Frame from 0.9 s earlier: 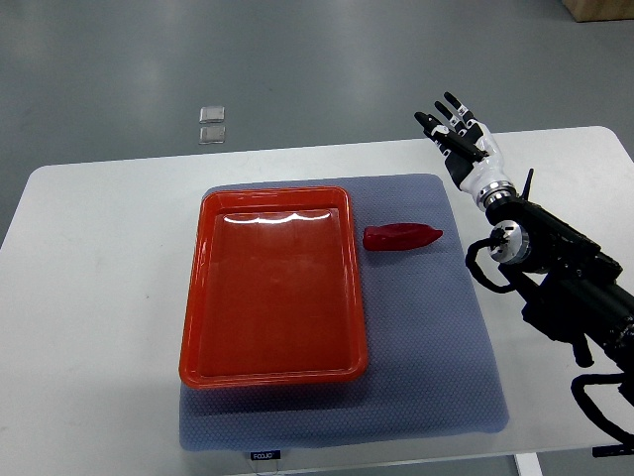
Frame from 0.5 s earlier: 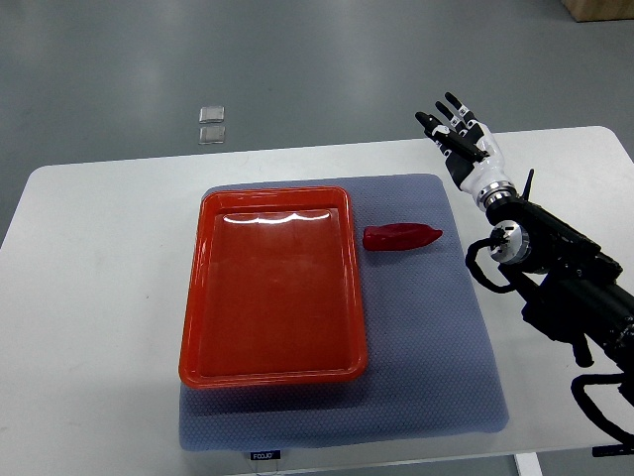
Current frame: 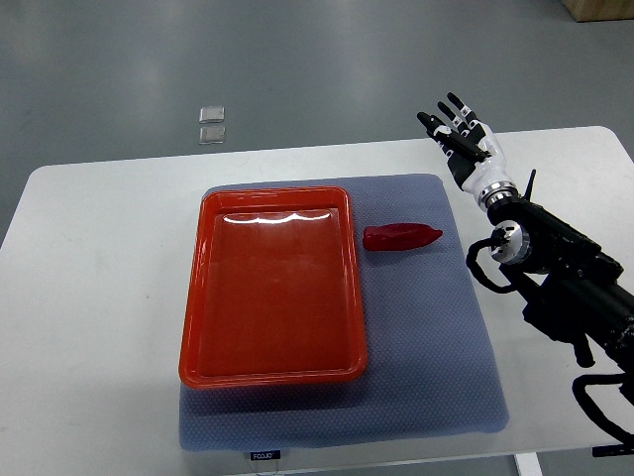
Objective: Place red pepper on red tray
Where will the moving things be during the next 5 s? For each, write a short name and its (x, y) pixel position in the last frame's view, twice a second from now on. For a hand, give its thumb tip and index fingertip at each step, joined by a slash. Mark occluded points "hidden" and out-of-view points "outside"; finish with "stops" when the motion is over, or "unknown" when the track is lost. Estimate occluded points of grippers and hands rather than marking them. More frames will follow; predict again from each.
red pepper: (400, 237) (400, 237) (400, 237) (400, 237) (400, 237) (400, 237) (401, 242) (400, 240) (348, 190) (265, 243) (246, 287)
black and white robot hand: (419, 115)/(450, 94) (424, 113)/(453, 69) (417, 179)/(405, 129) (411, 236)/(366, 183) (406, 260)/(359, 213) (411, 254)/(374, 222) (410, 253)/(383, 234) (408, 249)/(384, 230) (356, 200)/(331, 180) (278, 249)/(248, 231) (261, 293)/(230, 277)

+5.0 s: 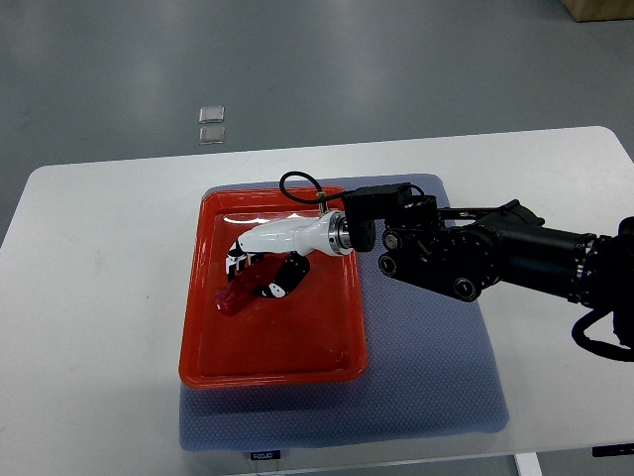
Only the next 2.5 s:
black and white robot hand: (261, 293)/(230, 277) (263, 294)/(212, 260) (315, 186)/(299, 145) (368, 78)/(386, 29) (420, 107)/(442, 86) (445, 115)/(472, 98)

